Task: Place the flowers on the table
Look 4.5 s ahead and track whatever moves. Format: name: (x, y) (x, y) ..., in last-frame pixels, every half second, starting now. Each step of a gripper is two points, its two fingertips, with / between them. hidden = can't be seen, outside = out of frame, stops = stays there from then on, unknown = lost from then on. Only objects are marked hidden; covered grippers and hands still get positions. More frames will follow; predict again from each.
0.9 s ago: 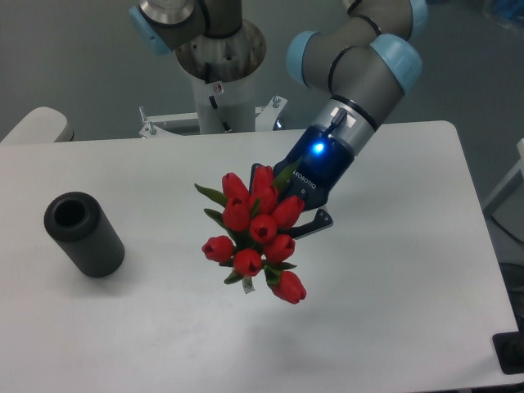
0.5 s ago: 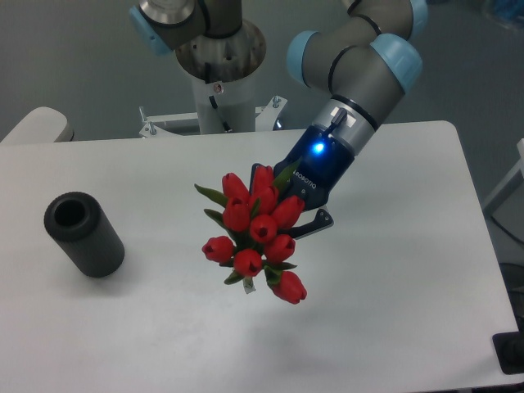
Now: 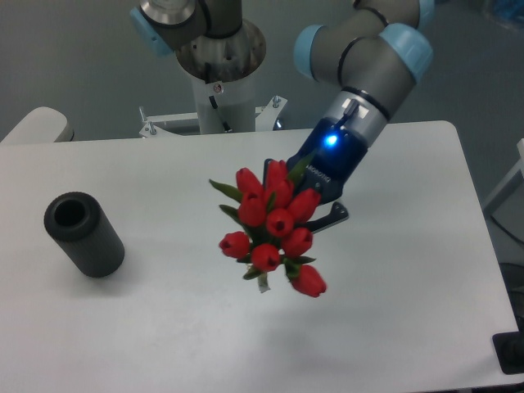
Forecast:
red tulip bouquet: (272, 228) (295, 222) (295, 226) (284, 224) (267, 224) (258, 231) (261, 243) (263, 248) stops
gripper: (275, 249)/(260, 238) (306, 241)/(291, 232) (323, 235)/(310, 228) (312, 220)/(304, 212) (294, 215)/(287, 206) (280, 225)/(275, 216) (279, 234)/(271, 219) (332, 264)/(307, 231) (395, 271)/(360, 236) (447, 263)/(407, 226)

